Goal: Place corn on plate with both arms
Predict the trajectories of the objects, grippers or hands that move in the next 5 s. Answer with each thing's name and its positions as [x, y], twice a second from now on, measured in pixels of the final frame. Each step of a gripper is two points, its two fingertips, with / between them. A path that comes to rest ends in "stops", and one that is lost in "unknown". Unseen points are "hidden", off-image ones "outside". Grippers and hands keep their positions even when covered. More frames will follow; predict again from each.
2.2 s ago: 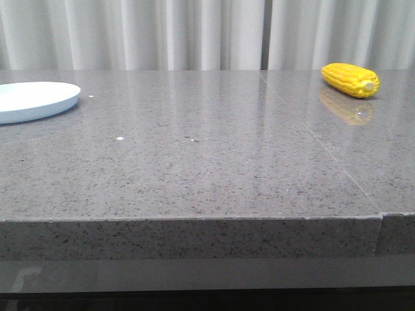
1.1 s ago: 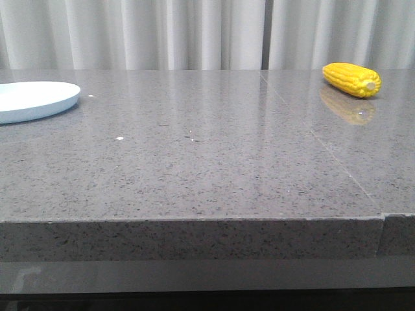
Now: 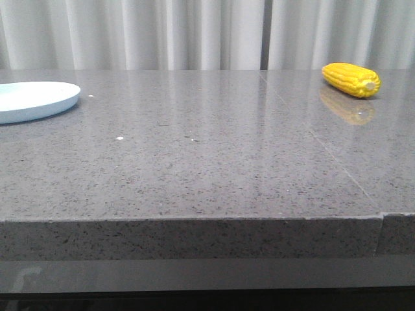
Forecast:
light blue plate: [15, 102] [15, 102] [15, 102] [15, 102] [15, 102] [15, 102] [17, 102] [46, 85] [107, 44] [186, 82] [203, 112]
robot's left gripper: outside outside outside outside outside outside outside outside [59, 6]/[60, 6] [147, 50]/[148, 50] [153, 72]/[161, 69]

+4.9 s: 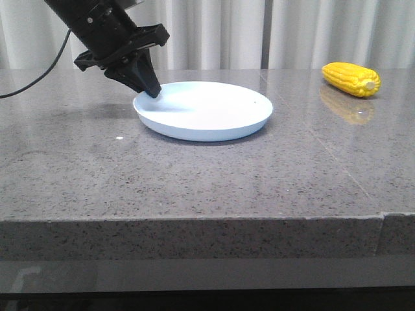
yellow corn cob: [351, 80] [351, 80] [351, 80] [351, 80] [351, 80] [351, 80] [351, 79] [352, 29] [287, 49] [222, 69] [207, 98]
robot's left gripper: [157, 71]/[159, 70] [132, 33]/[151, 29] outside outside outside outside outside outside outside outside outside
robot's right gripper: outside outside outside outside [392, 3]/outside [347, 55]/[385, 56] [342, 77]/[366, 78] [342, 24]/[368, 25] outside [202, 53]/[230, 57] [193, 81]/[231, 84]

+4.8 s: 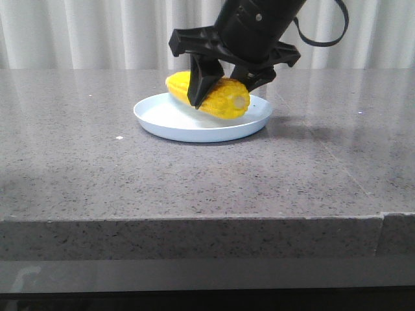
robot's right gripper: [197, 88]/[227, 90] [212, 2]/[256, 9] outside outside outside outside outside outside outside stops

